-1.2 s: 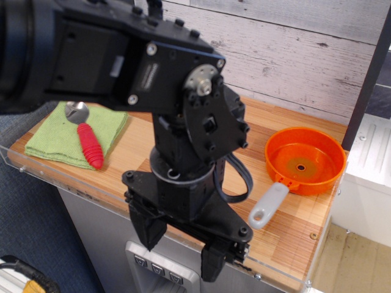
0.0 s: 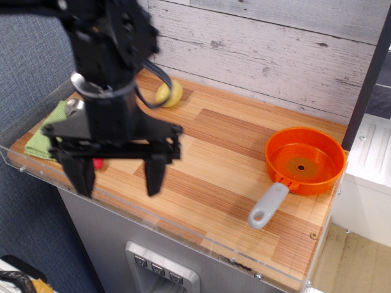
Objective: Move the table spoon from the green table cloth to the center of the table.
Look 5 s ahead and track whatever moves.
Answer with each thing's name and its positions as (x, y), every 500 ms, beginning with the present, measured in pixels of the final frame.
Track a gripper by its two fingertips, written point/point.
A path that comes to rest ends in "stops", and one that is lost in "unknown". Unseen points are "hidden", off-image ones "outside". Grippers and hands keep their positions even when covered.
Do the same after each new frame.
spoon with red handle: (86, 135) (86, 135) (86, 135) (86, 135) (86, 135) (86, 135) (86, 135) (86, 136) (81, 131) (74, 117) (83, 105)
black robot gripper: (86, 197)/(153, 195) (71, 171)/(130, 163) (64, 153)/(115, 141) (69, 147)/(112, 134) (72, 147)/(112, 135) (75, 151)/(110, 140) (77, 154)/(107, 145) (79, 158)/(105, 149) (74, 153)/(99, 144) (66, 138)/(93, 130) (74, 125)/(101, 118)

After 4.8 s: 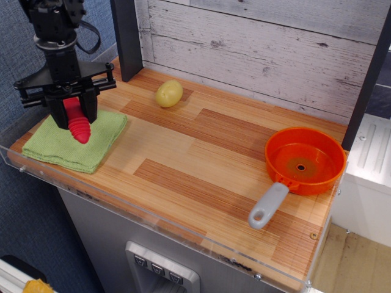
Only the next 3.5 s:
spoon with red handle: (73, 109) (103, 105) (155, 125) (206, 144) (215, 159) (213, 169) (209, 171) (209, 171)
black robot gripper: (64, 129)/(92, 122) (93, 124)/(120, 119) (139, 143)/(166, 144) (185, 162)/(211, 169) (192, 176)/(217, 184) (188, 185)/(215, 194) (178, 182)/(219, 191) (166, 163)/(210, 174)

